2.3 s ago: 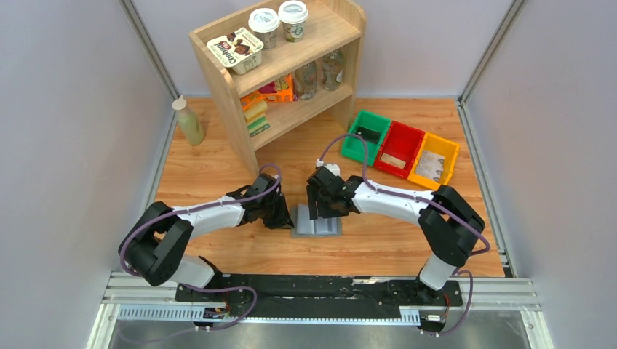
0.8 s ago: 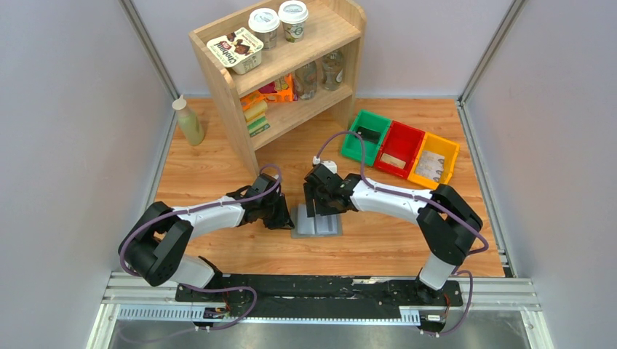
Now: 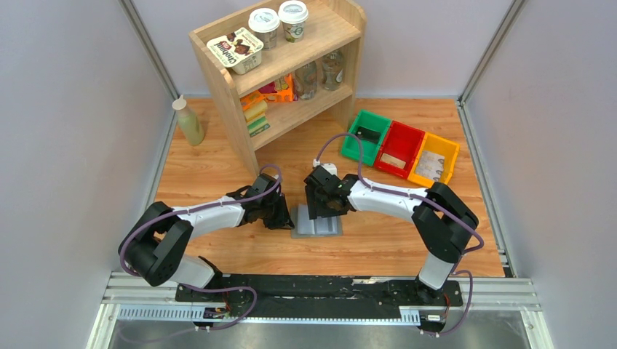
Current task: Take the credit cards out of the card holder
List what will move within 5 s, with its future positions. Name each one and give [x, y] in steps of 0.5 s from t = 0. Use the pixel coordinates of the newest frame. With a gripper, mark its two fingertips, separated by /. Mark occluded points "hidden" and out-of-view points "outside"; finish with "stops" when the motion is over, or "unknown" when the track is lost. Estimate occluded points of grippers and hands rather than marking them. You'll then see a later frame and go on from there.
robot's left gripper: [291, 227]/[294, 226] [291, 227]/[294, 226] [291, 227]/[294, 227] [291, 227]/[294, 227] [291, 227]/[294, 227] [291, 227]/[294, 227] [291, 227]/[294, 227] [283, 224]/[290, 222] [295, 205]/[301, 204] [311, 208]/[318, 207] [310, 218]/[319, 215]
robot's right gripper: [313, 217]/[331, 214] [304, 218]/[320, 215] [308, 209]/[327, 205] [309, 211]/[330, 204] [310, 213]/[330, 205] [311, 214]/[321, 210] [296, 219]/[306, 216] [290, 220]/[304, 217] [305, 196]/[318, 195] [324, 210]/[330, 210] [325, 215]/[329, 215]

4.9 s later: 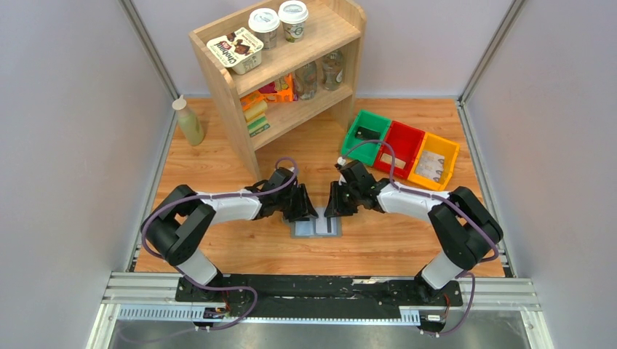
silver credit card with black stripe: [324, 221] [326, 221] [326, 221] [325, 221] [324, 220] [323, 220] [316, 221] [307, 223] [301, 207] [311, 197] [322, 188]
robot's left gripper: [309, 219]/[318, 216] [316, 217]/[322, 213] [316, 218]/[321, 215] [316, 218]/[321, 215] [316, 217]/[320, 215] [316, 217]/[318, 216] [313, 218]/[313, 218] [302, 220]/[302, 220] [292, 213]/[292, 213] [307, 199]/[307, 199] [315, 190]/[315, 190]
robot's right gripper: [325, 215]/[329, 215] [323, 214]/[327, 214] [328, 212]/[333, 213] [330, 215]/[332, 215] [328, 214]/[329, 214] [327, 213]/[328, 213] [325, 213]/[326, 213] [324, 212]/[325, 212] [325, 209]/[332, 210] [327, 175]/[346, 183] [324, 174]/[339, 188]

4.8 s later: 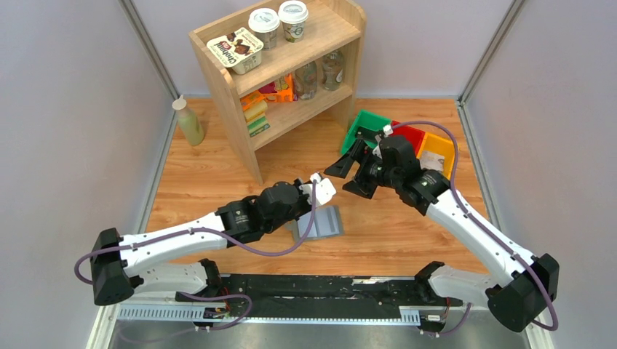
silver credit card with black stripe: [319, 191] [330, 183] [341, 174] [396, 169] [430, 165] stops
robot's left gripper: [311, 191]/[311, 191] [322, 187]/[322, 187] [304, 172]/[315, 186] [270, 179]/[293, 187] [270, 189]/[292, 195] [271, 193]/[294, 198] [284, 202]/[301, 205] [300, 211]/[309, 212] [291, 228]/[299, 229] stops
robot's right gripper: [325, 172]/[342, 186] [325, 182]/[328, 185] [342, 171]/[342, 171] [414, 161]/[414, 161] [439, 160]/[439, 160] [432, 158]/[441, 166] [415, 148]/[431, 159] [338, 201]/[349, 203] [322, 217]/[336, 218] [317, 221]/[329, 220] [305, 221]/[317, 220]

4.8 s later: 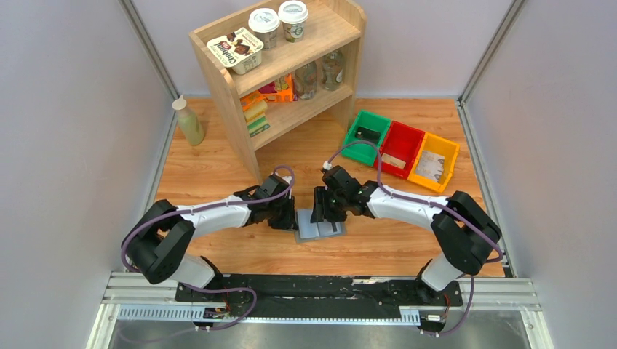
grey card holder: [320, 224] [316, 224] [314, 225] [314, 225] [313, 225] [311, 225] [306, 225] [305, 222] [305, 217] [306, 218] [306, 222]
silver credit card with black stripe: [329, 223] [325, 223] [323, 223] [322, 223] [321, 223] [318, 223] [314, 223] stops
robot's left gripper: [294, 229]/[297, 229] [287, 227]/[292, 226] [292, 219]/[297, 218] [298, 223]/[302, 222] [298, 222]/[308, 220] [307, 217]/[315, 214] [304, 220]/[312, 216] [305, 218]/[309, 215] [309, 211]/[311, 209] [309, 213]/[312, 210] [305, 217]/[314, 212]
robot's right gripper: [311, 221]/[322, 221] [297, 224]/[309, 225] [302, 221]/[303, 221] [312, 210]/[314, 210] [327, 215]/[330, 215] [327, 219]/[329, 219] [322, 220]/[324, 220] [321, 220]/[323, 220] [322, 218]/[324, 219] [322, 218]/[324, 218] [322, 214]/[323, 214]

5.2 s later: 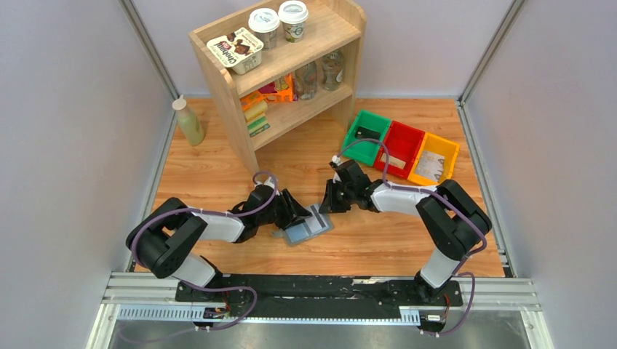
robot's left gripper: [304, 220]/[311, 214] [304, 222]/[310, 216] [306, 221]/[308, 219] [307, 220]/[307, 220] [302, 222]/[302, 222] [298, 226]/[299, 225] [300, 227]/[300, 227] [300, 227]/[300, 227] [300, 227]/[300, 227] [301, 226]/[301, 226] [291, 228]/[297, 220]

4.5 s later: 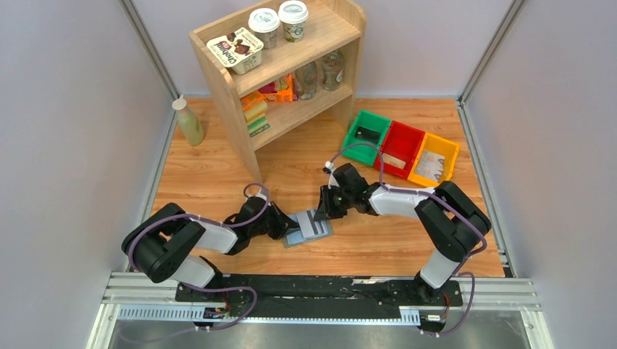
silver credit card with black stripe: [308, 224] [305, 223] [302, 223] [301, 222] [296, 224] [285, 228] [278, 222] [281, 206] [304, 194] [321, 185] [335, 175]
robot's left gripper: [301, 226]/[301, 226] [290, 227]/[297, 220] [288, 225]/[294, 218] [295, 220]/[296, 220] [291, 219]/[291, 219] [279, 225]/[279, 225] [274, 214]/[274, 214] [278, 204]/[278, 204] [298, 200]/[298, 200] [309, 196]/[309, 196] [299, 184]/[309, 196]
robot's right gripper: [314, 220]/[316, 220] [311, 217]/[313, 217] [309, 217]/[311, 217] [309, 217]/[311, 217] [308, 217]/[309, 217] [307, 217]/[309, 217] [306, 215]/[316, 215] [303, 188]/[326, 193] [305, 181]/[323, 191] [312, 190]/[317, 194] [335, 175]/[335, 175]

